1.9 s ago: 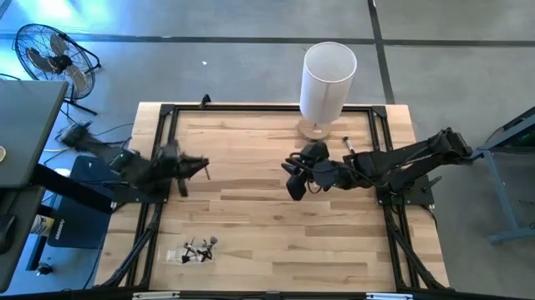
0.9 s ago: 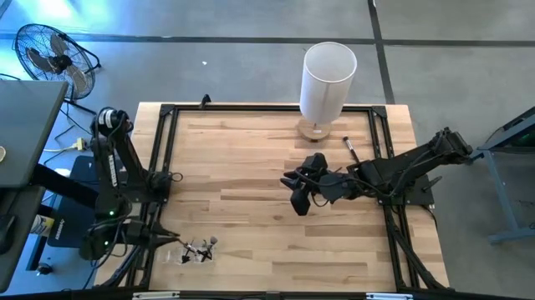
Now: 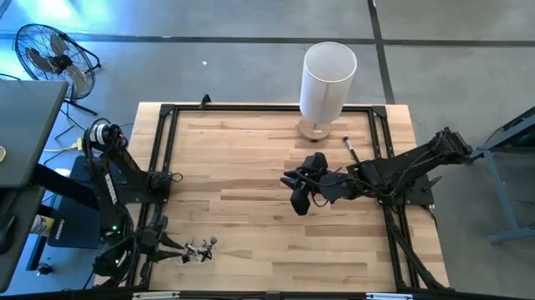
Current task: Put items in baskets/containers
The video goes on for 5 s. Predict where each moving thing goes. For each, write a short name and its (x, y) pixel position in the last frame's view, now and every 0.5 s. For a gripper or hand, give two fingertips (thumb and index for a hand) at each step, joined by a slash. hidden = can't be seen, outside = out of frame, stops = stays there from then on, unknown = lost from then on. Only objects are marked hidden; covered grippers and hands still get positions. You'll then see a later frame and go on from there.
thin black makeup brush: (336, 171) (336, 171) (336, 171) hidden hidden hidden hidden hidden hidden hidden (319, 174)
robot's left gripper: (184, 250)/(182, 255) (205, 232)/(205, 237) (246, 198)/(246, 203) (245, 158)/(246, 163) (242, 145)/(242, 149) (242, 142)/(242, 145) (246, 139)/(248, 142) (248, 145)/(250, 148) (249, 147)/(251, 151) (249, 147)/(251, 150) (260, 144)/(261, 148)
robot's right gripper: (282, 179)/(285, 175) (282, 179)/(285, 174) (283, 179)/(286, 175) (307, 184)/(311, 182) (306, 193)/(306, 193) (314, 175)/(314, 173) (322, 182)/(320, 175) (317, 186)/(313, 180) (317, 190)/(314, 184) (315, 189)/(315, 189) (301, 165)/(301, 165)

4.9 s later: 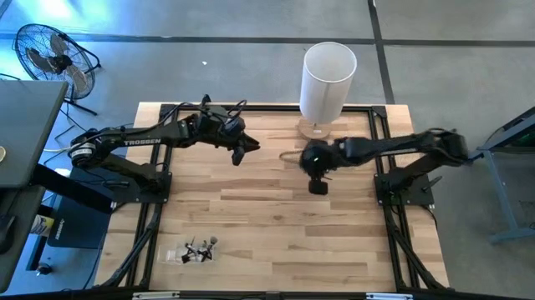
thin black makeup brush: (323, 176) (307, 166) (290, 156) (274, 146) (273, 147) (249, 131) (229, 163) (210, 195) (187, 231) (176, 246) (174, 247)
robot's left gripper: (259, 144)/(260, 147) (270, 138)/(270, 151) (277, 130)/(280, 144) (278, 132)/(280, 141) (279, 142)/(279, 143) (258, 126)/(258, 126) (226, 136)/(226, 137) (215, 187)/(215, 187) (191, 234)/(191, 235) (179, 241)/(179, 242) (172, 245)/(172, 246)
robot's right gripper: (304, 173)/(304, 172) (291, 139)/(291, 139) (278, 140)/(278, 140) (276, 138)/(276, 138) (276, 137)/(277, 136) (279, 144)/(282, 138) (293, 161)/(293, 160) (293, 180)/(293, 180) (294, 188)/(294, 188) (293, 180)/(293, 180) (293, 174)/(293, 174)

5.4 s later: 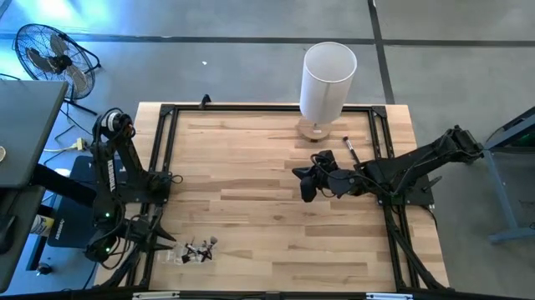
black and silver makeup brush: (352, 151) (352, 151) (352, 151) (352, 151) (352, 151) (352, 151) (352, 151) (354, 164) (356, 186) (319, 174) (303, 161)
robot's left gripper: (175, 242)/(171, 249) (181, 218)/(178, 225) (202, 203)/(201, 211) (243, 181)/(243, 187) (267, 169)/(268, 174) (270, 150)/(272, 156) (270, 147)/(271, 153) (270, 148)/(271, 154) (271, 157)/(272, 163) (280, 164)/(281, 170) (301, 157)/(301, 163)
robot's right gripper: (293, 171)/(293, 171) (293, 171)/(294, 171) (302, 177)/(302, 177) (318, 169)/(318, 168) (343, 168)/(348, 166) (343, 144)/(350, 142) (342, 140)/(348, 137) (342, 148)/(343, 148) (350, 175)/(350, 175) (309, 167)/(309, 167) (304, 151)/(304, 151)

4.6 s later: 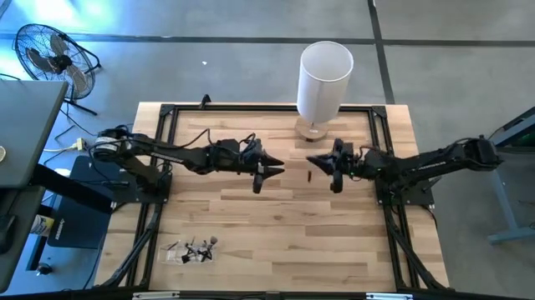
black and silver makeup brush: (309, 169) (301, 159) (301, 161) (301, 162) (298, 166) (277, 167) (237, 197) (197, 230) (181, 242) (186, 243) (189, 247)
robot's left gripper: (284, 163)/(284, 169) (304, 155)/(304, 162) (311, 155)/(312, 162) (312, 160)/(312, 162) (309, 163)/(310, 165) (285, 167)/(285, 169) (244, 193)/(244, 195) (206, 228)/(206, 231) (185, 243)/(184, 246) (190, 240)/(189, 243) (189, 239)/(187, 247)
robot's right gripper: (309, 160)/(309, 160) (302, 151)/(302, 151) (302, 152)/(302, 152) (301, 153)/(301, 153) (301, 155)/(301, 149) (310, 167)/(311, 159) (293, 184)/(293, 184) (264, 213)/(264, 213) (261, 217)/(261, 217) stops

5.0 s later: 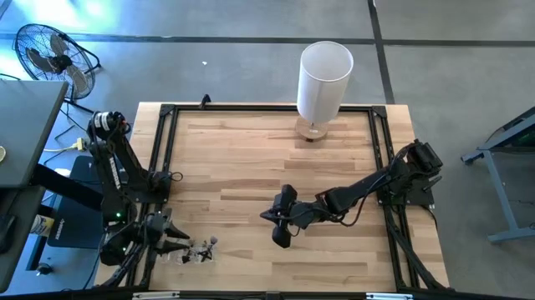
robot's left gripper: (189, 239)/(187, 247) (190, 233)/(190, 233) (233, 210)/(233, 210) (236, 172)/(236, 172) (221, 168)/(221, 168) (213, 168)/(213, 168) (212, 176)/(212, 176) stops
robot's right gripper: (262, 217)/(262, 217) (264, 215)/(264, 215) (283, 202)/(283, 202) (314, 177)/(314, 177) (319, 173)/(319, 173) (319, 165)/(319, 165) (319, 164)/(319, 164) (319, 167)/(319, 167) (331, 171)/(331, 171) (348, 168)/(348, 168) (339, 178)/(339, 178)

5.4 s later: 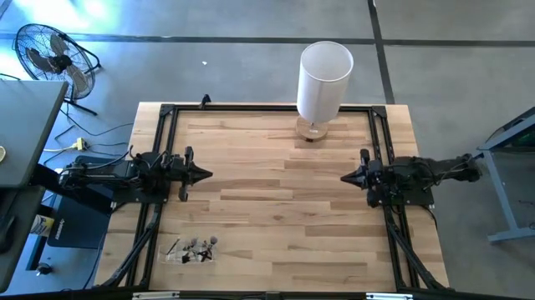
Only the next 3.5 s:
human hand: outside outside outside outside outside (0, 244)/(5, 242) (0, 236)/(6, 234) (0, 223)/(7, 219)

